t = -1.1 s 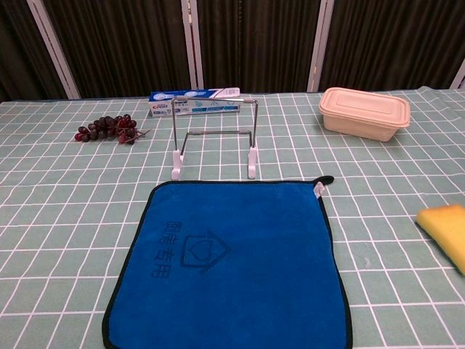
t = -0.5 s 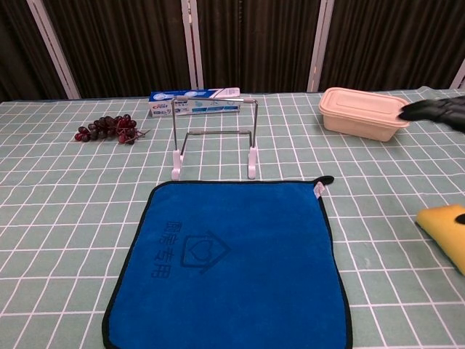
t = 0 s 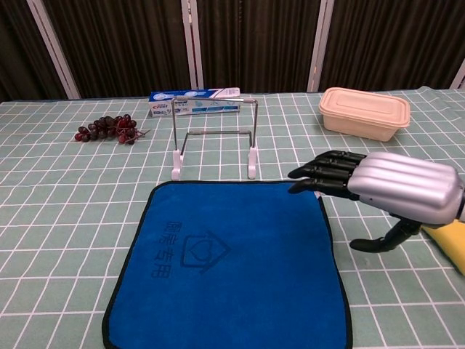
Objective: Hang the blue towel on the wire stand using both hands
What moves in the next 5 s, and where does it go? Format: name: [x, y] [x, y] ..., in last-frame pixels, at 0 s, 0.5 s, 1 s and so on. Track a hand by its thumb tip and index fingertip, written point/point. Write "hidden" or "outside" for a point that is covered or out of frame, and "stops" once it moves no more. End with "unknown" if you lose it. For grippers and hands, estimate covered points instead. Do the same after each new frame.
left robot hand: outside outside outside outside outside outside [62, 227]/[104, 187] [115, 254]/[153, 225] [136, 254]/[172, 229] [147, 252]/[179, 232] [154, 249]/[173, 240]
right robot hand: [350, 244]/[288, 191] [339, 251]/[281, 209] [331, 256]/[274, 220] [314, 251]/[267, 223] [305, 247]/[280, 234] [301, 244]/[290, 240] [299, 239]/[288, 236] [298, 237]/[288, 235] [298, 237]/[287, 235] [301, 235]/[290, 233] [304, 233]/[293, 232]

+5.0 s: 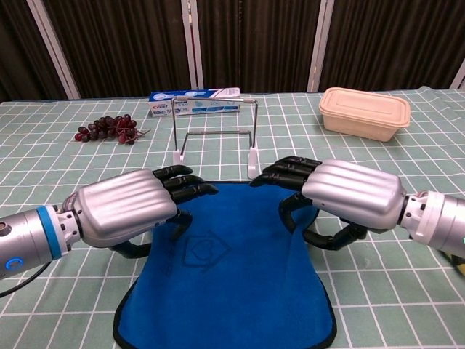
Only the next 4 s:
blue towel: [227, 265] [232, 253] [240, 185] [247, 98] [231, 71] [217, 96] [214, 118] [218, 132] [216, 134]
left robot hand: [154, 249]/[173, 240] [150, 223]/[152, 217] [144, 150]/[139, 142] [158, 67]/[151, 55] [157, 35]/[153, 23] [136, 68]/[134, 57] [134, 97]/[138, 81] [121, 113]/[137, 71] [91, 115]/[115, 41]
right robot hand: [304, 233]/[293, 232] [303, 213]/[291, 210] [307, 129]/[293, 121] [302, 17]/[291, 1] [282, 3]/[271, 0] [280, 50]/[268, 37] [280, 84]/[266, 68] [291, 101]/[267, 59] [303, 107]/[270, 28]

